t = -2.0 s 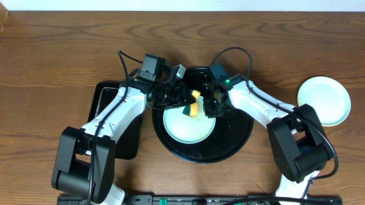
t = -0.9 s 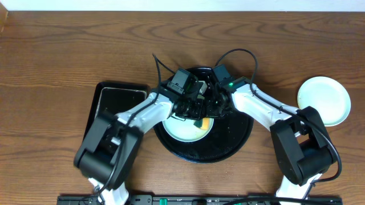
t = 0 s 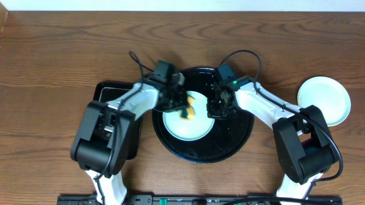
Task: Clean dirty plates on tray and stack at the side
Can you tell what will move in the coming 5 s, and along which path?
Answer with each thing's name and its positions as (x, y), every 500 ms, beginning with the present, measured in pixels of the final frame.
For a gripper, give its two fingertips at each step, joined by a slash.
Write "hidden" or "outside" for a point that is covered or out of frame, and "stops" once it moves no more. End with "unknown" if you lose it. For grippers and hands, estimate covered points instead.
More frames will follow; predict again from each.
yellow and green sponge: (187, 108) (180, 105) (171, 99) (160, 93) (147, 93) (142, 96) (140, 99) (140, 101) (140, 101) (130, 99) (121, 96)
pale green plate: (189, 116) (189, 116) (193, 115) (197, 112) (199, 111) (195, 109) (189, 108) (187, 101) (212, 97) (216, 85) (220, 73)
robot's left gripper: (185, 106)/(186, 106) (179, 103)/(180, 102) (172, 100)/(173, 100) (162, 87)/(163, 87) (144, 88)/(145, 88) (140, 93)/(141, 93) (140, 96)/(141, 96) (140, 98)/(141, 98) (140, 97)/(141, 97) (140, 93)/(141, 93) (124, 92)/(125, 91)
robot's right gripper: (213, 116)/(213, 116) (214, 117)/(214, 117) (218, 115)/(218, 115) (222, 110)/(222, 110) (219, 95)/(234, 96) (211, 112)/(229, 116) (212, 111)/(213, 111) (210, 110)/(210, 110) (238, 97)/(238, 97) (247, 79)/(247, 79) (246, 71)/(246, 71)

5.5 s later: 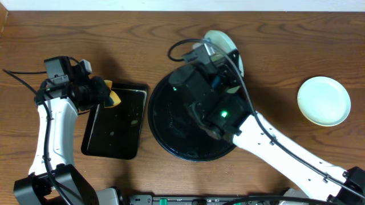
yellow and green sponge: (111, 94) (112, 94) (112, 94) (112, 94) (112, 94) (112, 94) (112, 94) (112, 94) (110, 95) (117, 111) (119, 115)
pale green plate: (224, 60) (223, 60) (214, 65) (194, 85) (250, 75) (300, 85) (322, 106) (326, 105) stops
robot's left gripper: (108, 91)/(109, 90) (108, 90)/(109, 90) (109, 90)/(110, 90) (109, 90)/(110, 90) (109, 90)/(110, 90) (109, 90)/(110, 90) (109, 90)/(110, 90) (109, 90)/(110, 90) (108, 91)/(108, 91) (115, 109)/(116, 108) (112, 117)/(129, 110)
robot's right gripper: (235, 51)/(235, 51) (230, 48)/(230, 48) (226, 54)/(226, 54) (213, 73)/(213, 73) (280, 71)/(280, 71) (327, 98)/(327, 98) (343, 129)/(343, 129) (347, 125)/(347, 125) (333, 109)/(349, 132) (297, 91)/(316, 110) (269, 83)/(292, 94)

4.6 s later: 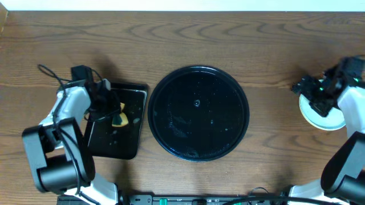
robot's left gripper: (118, 112)/(121, 111) (111, 116)/(129, 109) (94, 103)/(117, 97) (85, 120)/(117, 119) (88, 131)/(120, 129) (89, 131)/(120, 130) (89, 132)/(120, 130) (89, 132)/(120, 130) (106, 133)/(136, 139) (106, 133)/(136, 140) (60, 102)/(100, 102)
robot's right gripper: (290, 87)/(310, 104) (264, 83)/(288, 92) (254, 75)/(279, 79) (254, 76)/(279, 79) (266, 46)/(300, 41) (271, 50)/(308, 44) (269, 61)/(305, 55) stops

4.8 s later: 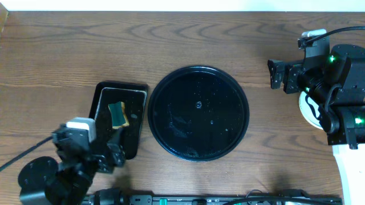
robot's left gripper: (87, 121)/(121, 125) (28, 94)/(79, 92) (56, 118)/(98, 117) (90, 116)/(120, 115) (97, 117)/(125, 115) stops
robot's right gripper: (269, 62)/(304, 56) (269, 62)/(305, 56) (269, 62)/(305, 56) (269, 62)/(305, 56) (269, 62)/(305, 56) (269, 62)/(305, 56) (269, 62)/(305, 56) (269, 62)/(305, 56) (276, 60)/(313, 55) (304, 82)/(354, 78) (287, 107)/(328, 106)

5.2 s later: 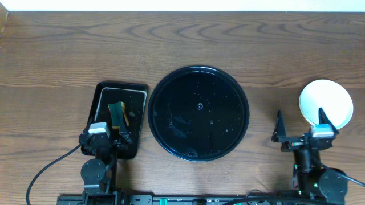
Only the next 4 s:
robot's right gripper: (279, 110)/(317, 109) (268, 116)/(303, 111) (260, 119)/(292, 112) stops

